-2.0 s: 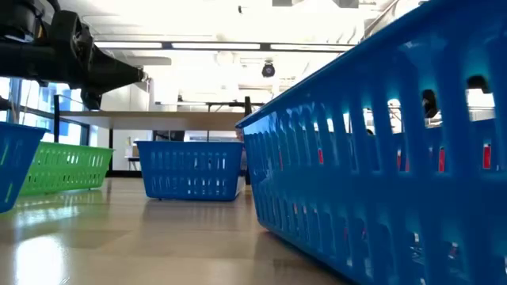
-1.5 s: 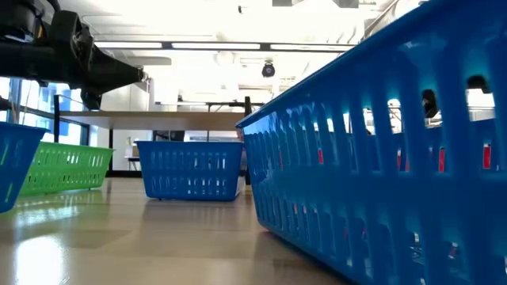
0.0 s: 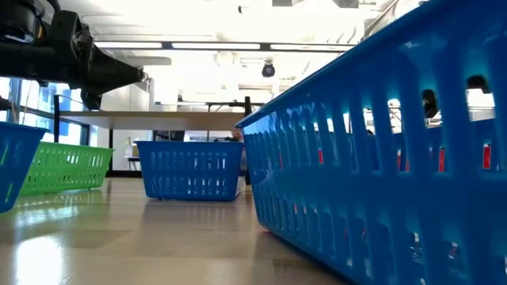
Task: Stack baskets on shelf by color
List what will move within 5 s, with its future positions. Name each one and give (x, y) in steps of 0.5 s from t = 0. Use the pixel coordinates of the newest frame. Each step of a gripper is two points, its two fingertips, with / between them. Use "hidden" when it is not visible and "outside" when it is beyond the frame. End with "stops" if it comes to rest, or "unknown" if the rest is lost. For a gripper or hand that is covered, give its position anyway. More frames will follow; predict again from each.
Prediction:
robot's left gripper: (140, 78)/(139, 73) (140, 78)/(140, 73) (140, 82)/(140, 70) (134, 31)/(132, 16) (121, 51)/(126, 39) (74, 83)/(86, 75) (65, 103)/(78, 100) (63, 123)/(71, 124) (78, 137)/(77, 137) (85, 148)/(80, 149) (88, 161)/(82, 163)

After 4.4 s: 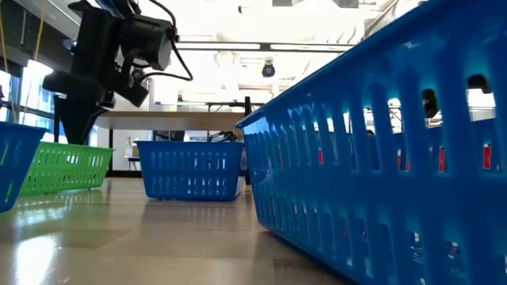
green plastic basket: (60, 168) (60, 168) (64, 167) (83, 126) (103, 85) (135, 58) (178, 54) (182, 56) (170, 64) (153, 72) (142, 80)
robot's left gripper: (81, 145)/(76, 147) (88, 161)/(81, 163) (84, 162)/(84, 162) (95, 132)/(95, 132) (119, 73)/(119, 73) (138, 49)/(138, 49) (155, 49)/(155, 49) (155, 53)/(155, 53) (147, 52)/(147, 52) (133, 52)/(133, 52) (121, 73)/(121, 73)

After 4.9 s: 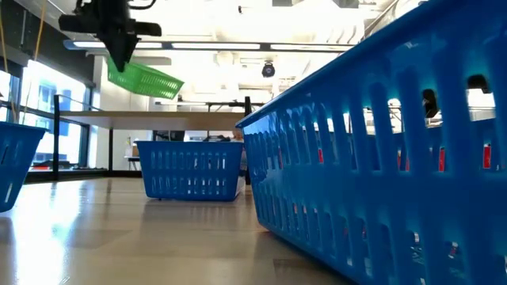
green plastic basket: (143, 78) (135, 86) (126, 93) (123, 96) stops
robot's left gripper: (122, 71)/(123, 71) (110, 84)/(110, 83) (105, 86)/(107, 85) (101, 86)/(108, 84) (102, 68)/(109, 66) (135, 46)/(142, 43) (164, 26)/(168, 20) stops
robot's right gripper: (392, 73)/(389, 82) (392, 73)/(389, 82) (392, 73)/(389, 82) (392, 73)/(389, 82) (392, 73)/(389, 82) (392, 73)/(389, 82) (391, 62)/(388, 74) (398, 17)/(394, 29) outside/(378, 2) (347, 31)/(352, 42) (335, 77)/(344, 87)

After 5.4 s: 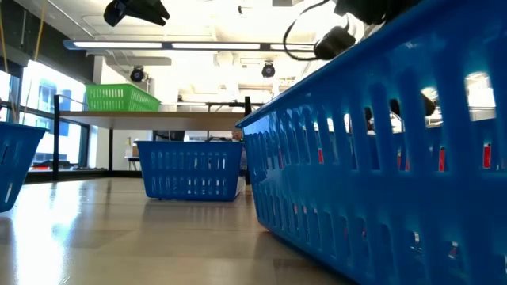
red plastic basket: (317, 185) (317, 184) (318, 181) (301, 114) (284, 68) (269, 53) (246, 49) (230, 60) (221, 78) (219, 86) (222, 89)
robot's left gripper: (166, 24)/(169, 19) (166, 24)/(169, 19) (166, 24)/(169, 19) (166, 24)/(169, 19) (166, 24)/(169, 19) (165, 25)/(169, 21) (177, 31)/(181, 27) (169, 40)/(174, 37) stops
robot's right gripper: (340, 125)/(351, 133) (337, 154)/(348, 161) (348, 174)/(349, 175) (334, 139)/(334, 139) (298, 86)/(298, 86) (287, 64)/(287, 64) (263, 61)/(263, 61) (246, 78)/(246, 78) (239, 91)/(239, 91) (245, 99)/(245, 99) (244, 100)/(244, 100)

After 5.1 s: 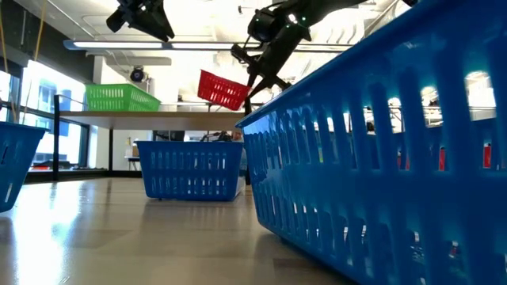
red plastic basket: (223, 89) (222, 92) (222, 95) (222, 98) (221, 98) (219, 99) stops
robot's left gripper: (168, 40)/(173, 38) (168, 40)/(173, 38) (168, 40)/(173, 38) (169, 40)/(173, 37) (169, 40)/(173, 37) (169, 40)/(173, 37) (169, 40)/(173, 37) (160, 49)/(165, 46) (165, 68)/(171, 66) (162, 80)/(168, 79) (160, 93)/(166, 93)
robot's right gripper: (243, 102)/(243, 102) (241, 104)/(241, 104) (241, 103)/(241, 103) (241, 102)/(244, 105) (240, 102)/(245, 105) (247, 98)/(252, 102) (253, 94)/(258, 97) (264, 68)/(268, 71) (270, 54)/(274, 57) (279, 63)/(284, 65) (279, 63)/(284, 65)

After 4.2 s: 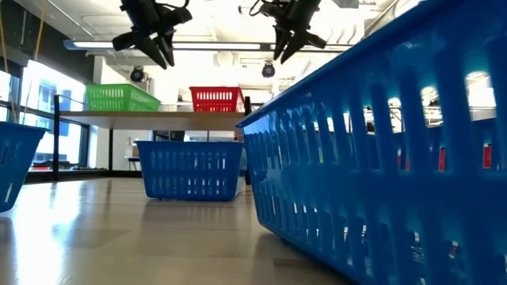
robot's left gripper: (166, 69)/(172, 67) (162, 87)/(168, 87) (150, 94)/(156, 95) (144, 95)/(150, 95) (150, 83)/(157, 82) (164, 64)/(171, 60) (167, 70)/(176, 67) (166, 95)/(176, 93) (165, 123)/(177, 122) (160, 144)/(173, 145) (157, 159)/(170, 160)
robot's right gripper: (276, 61)/(281, 64) (279, 63)/(284, 65) (279, 63)/(284, 65) (279, 63)/(283, 65) (281, 64)/(285, 66) (287, 69)/(291, 71) (305, 51)/(308, 54) (318, 31)/(321, 34) (322, 30)/(325, 33) stops

